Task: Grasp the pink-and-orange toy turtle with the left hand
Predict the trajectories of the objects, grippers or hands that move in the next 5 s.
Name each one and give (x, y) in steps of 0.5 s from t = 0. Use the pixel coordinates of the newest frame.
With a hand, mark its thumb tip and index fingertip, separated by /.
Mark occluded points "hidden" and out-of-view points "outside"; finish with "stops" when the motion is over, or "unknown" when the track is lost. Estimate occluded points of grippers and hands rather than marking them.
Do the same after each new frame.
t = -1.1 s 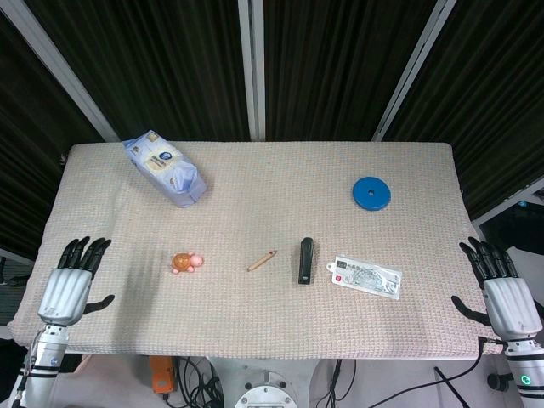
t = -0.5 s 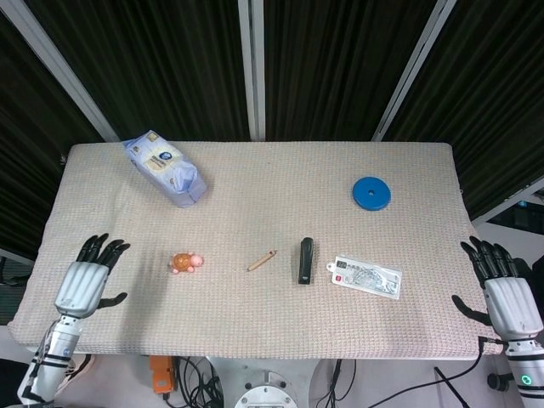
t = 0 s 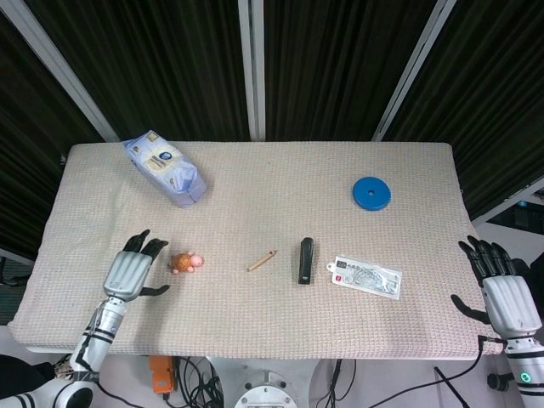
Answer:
left robot hand: (168, 286)/(167, 243) (174, 280)/(175, 242) (176, 275)/(178, 246) (177, 271)/(180, 251) (179, 270)/(181, 253) (178, 268)/(179, 252) (178, 271)/(184, 242) (185, 269)/(190, 244) (184, 267)/(187, 252) stops
right robot hand: (451, 295)/(459, 241) (456, 294)/(465, 240) (457, 293)/(465, 240) (459, 293)/(467, 240) (460, 293)/(469, 240) (461, 293)/(470, 240) stops

